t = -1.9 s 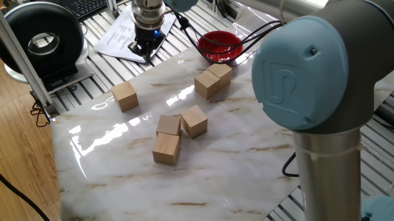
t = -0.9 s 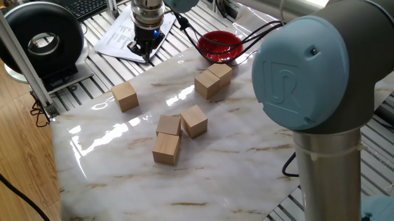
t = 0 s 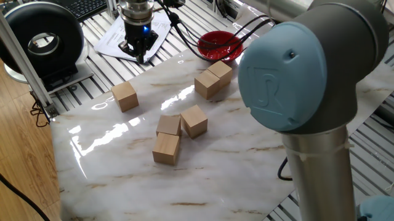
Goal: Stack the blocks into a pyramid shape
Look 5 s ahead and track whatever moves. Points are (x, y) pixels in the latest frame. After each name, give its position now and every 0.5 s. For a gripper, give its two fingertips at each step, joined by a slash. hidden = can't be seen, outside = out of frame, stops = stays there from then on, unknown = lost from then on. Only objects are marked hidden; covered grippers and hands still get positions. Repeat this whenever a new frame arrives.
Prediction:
gripper: (139, 64)/(140, 63) (140, 67)/(140, 67) (134, 68)/(134, 68) (126, 69)/(126, 69) (119, 69)/(119, 69) (125, 69)/(125, 69) (129, 73)/(129, 73) (133, 76)/(133, 76) (132, 78)/(133, 78) (127, 80)/(128, 80) (120, 81)/(121, 81)

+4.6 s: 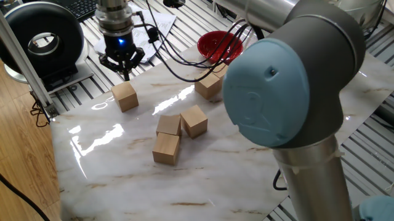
gripper: (127, 80)/(127, 80) (120, 81)/(121, 81) (120, 82)/(120, 82) (123, 84)/(123, 84) (125, 85)/(125, 85) (124, 85)/(125, 85) (124, 85)/(124, 85) (123, 84)/(124, 84) (124, 84)/(124, 84) (123, 84)/(128, 82) (119, 86)/(141, 76)

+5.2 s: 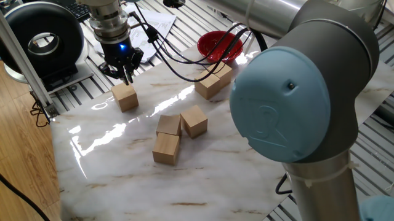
gripper: (115, 87)/(140, 74) (116, 84)/(140, 70) (113, 86)/(138, 73) (111, 88)/(134, 78) (112, 91)/(134, 81) (112, 92)/(134, 83) (114, 94)/(136, 85) (113, 96)/(135, 86) (116, 96)/(132, 89) (116, 96)/(129, 91) (117, 95)/(128, 91)

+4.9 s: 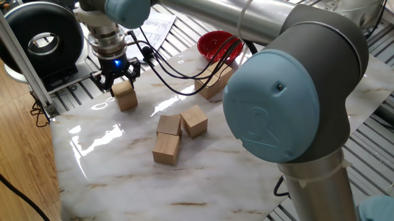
wooden block: (124, 96) (124, 94) (123, 90) (122, 84) (120, 77) (117, 71) (109, 65) (110, 62) (111, 61) (113, 58) (124, 53)
gripper: (117, 95)/(128, 90) (123, 92)/(123, 92) (121, 87)/(121, 87) (119, 79)/(119, 78) (117, 75)/(117, 75) (112, 69)/(112, 68) (104, 65)/(104, 65) (105, 62)/(105, 62) (103, 63)/(103, 63) (110, 61)/(110, 61) (122, 53)/(122, 53)

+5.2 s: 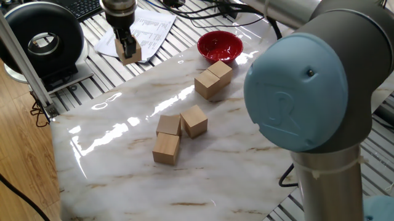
wooden block: (128, 50) (130, 53) (133, 55) (135, 58) (147, 63) (155, 62) (155, 59) (152, 58) (151, 58) (155, 59) (158, 60)
gripper: (125, 52)/(124, 52) (127, 52)/(127, 52) (129, 54)/(129, 54) (131, 60)/(131, 59) (141, 67)/(141, 67) (152, 63)/(152, 63) (151, 59)/(151, 59) (148, 59)/(148, 59) (147, 59)/(146, 58) (152, 59)/(151, 59) (155, 62)/(155, 61)

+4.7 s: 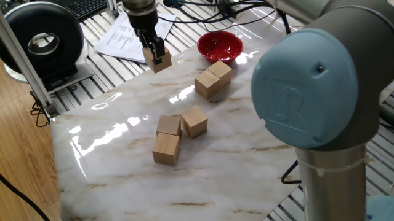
wooden block: (157, 59) (159, 61) (159, 61) (158, 62) (155, 63) (153, 64) (153, 64) (154, 64) (157, 63) (161, 66) (166, 69)
gripper: (153, 60)/(153, 59) (156, 62)/(155, 62) (155, 62)/(154, 62) (153, 63)/(153, 63) (151, 64)/(150, 64) (149, 65)/(149, 65) (149, 65)/(148, 65) (150, 65)/(149, 65) (153, 64)/(153, 64) (157, 67)/(157, 67) (162, 70)/(162, 70)

